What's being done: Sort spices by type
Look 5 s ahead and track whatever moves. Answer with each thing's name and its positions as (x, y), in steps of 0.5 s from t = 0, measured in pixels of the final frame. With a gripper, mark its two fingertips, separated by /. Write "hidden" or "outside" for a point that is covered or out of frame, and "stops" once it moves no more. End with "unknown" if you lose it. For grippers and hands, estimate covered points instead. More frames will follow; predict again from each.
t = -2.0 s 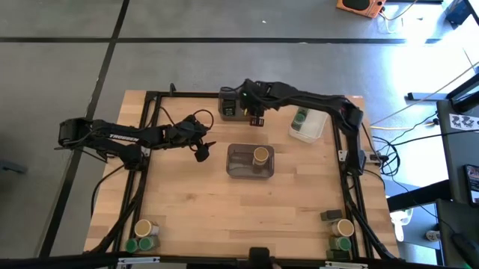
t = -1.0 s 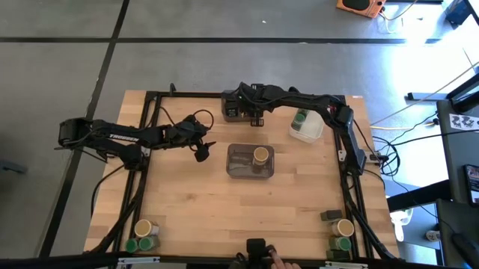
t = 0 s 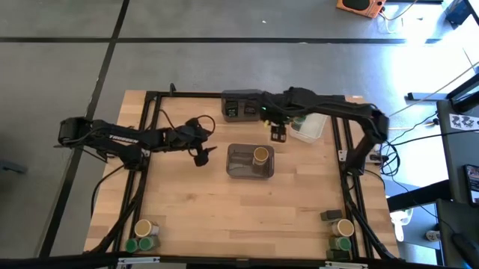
robot's left gripper: (213, 133)/(217, 147) (216, 133)/(220, 147) (218, 131)/(221, 146) (218, 131)/(221, 146) (216, 133)/(219, 147) (215, 136)/(218, 150) (215, 139)/(217, 153) (214, 139)/(216, 153) (214, 139)/(216, 153) (213, 140)/(216, 154) (212, 148)/(214, 162)
robot's right gripper: (275, 128)/(277, 117) (302, 142)/(306, 132) (313, 172)/(317, 162) (321, 192)/(325, 182) (328, 216)/(332, 206) (331, 223)/(335, 212) (331, 222)/(335, 211) (331, 221)/(335, 210) (329, 220)/(331, 209) (315, 209)/(316, 203) (298, 170)/(299, 164)

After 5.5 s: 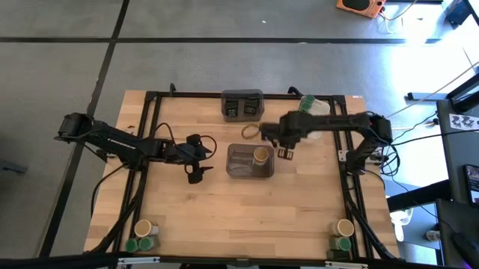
robot's right gripper: (288, 140)/(289, 135) (284, 146)/(286, 141) (281, 148)/(285, 138) (284, 151)/(288, 138) (284, 151)/(287, 142) (279, 138)/(280, 133) (256, 117)/(258, 111) (252, 108)/(253, 103) (253, 112)/(254, 107) (254, 116)/(255, 111) (255, 119)/(258, 108)

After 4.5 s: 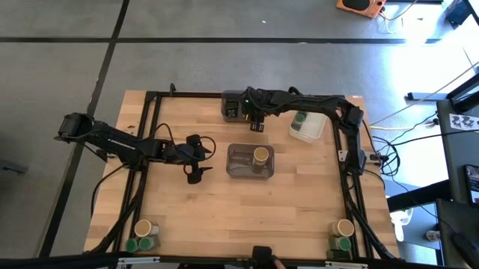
robot's left gripper: (212, 153)/(212, 168) (212, 153)/(212, 168) (216, 152)/(216, 166) (224, 147)/(224, 163) (203, 162)/(203, 178) (159, 182)/(159, 199) (159, 191)/(158, 207) (158, 195)/(160, 216) (149, 206)/(144, 226) (145, 215)/(140, 235) (144, 216)/(140, 237)
robot's right gripper: (254, 116)/(255, 111) (255, 119)/(258, 108) (270, 141)/(272, 130) (274, 139)/(277, 131) (261, 139)/(262, 129) (257, 144)/(257, 133) (254, 145)/(253, 135) stops

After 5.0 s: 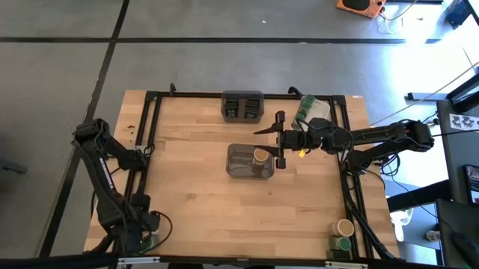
white spice jar with tan lid: (147, 228) hidden hidden hidden hidden hidden (223, 156) (239, 155) (244, 155) stops
robot's left gripper: (144, 216)/(140, 237) (150, 216)/(145, 233) (161, 203)/(158, 217) (178, 186)/(174, 200) (188, 165)/(186, 179) (193, 153)/(193, 167) (218, 148)/(219, 161) (234, 148)/(235, 161) (238, 146)/(239, 160) (238, 145)/(237, 162) (206, 157)/(205, 175)

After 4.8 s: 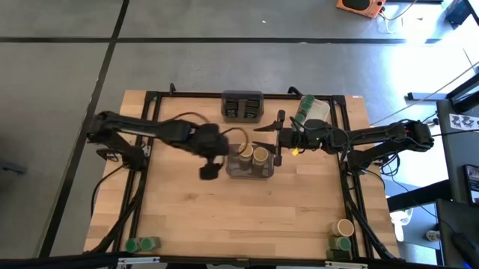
robot's left gripper: (222, 147)/(221, 165) (186, 175)/(185, 194) (161, 216)/(161, 235) (153, 231)/(153, 250) (151, 231)/(150, 251) (150, 224)/(148, 241) (158, 208)/(157, 218) (182, 185)/(178, 194) (199, 172)/(196, 181) (214, 182)/(211, 191) (217, 185)/(215, 197)

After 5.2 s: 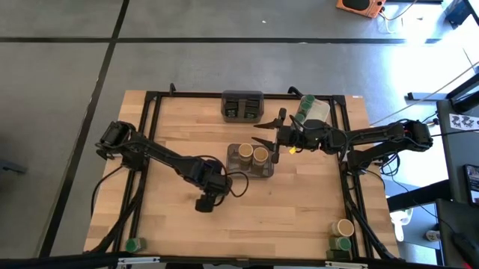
spice jar with green lid: hidden hidden (219, 193) (219, 193) (219, 193) (219, 193) (239, 170) (258, 147) (284, 124) (307, 111) (314, 109)
robot's left gripper: (217, 184)/(214, 197) (205, 184)/(201, 198) (193, 170)/(191, 184) (190, 173)/(188, 187) (191, 173)/(189, 186) stops
robot's right gripper: (251, 136)/(253, 126) (251, 145)/(251, 135) (234, 157)/(233, 142) (223, 192)/(221, 172) (216, 199)/(216, 182) (213, 198)/(215, 181) (214, 193)/(215, 183) (236, 162)/(239, 152) (277, 119)/(284, 111) (303, 109)/(312, 105) (311, 108)/(319, 106)

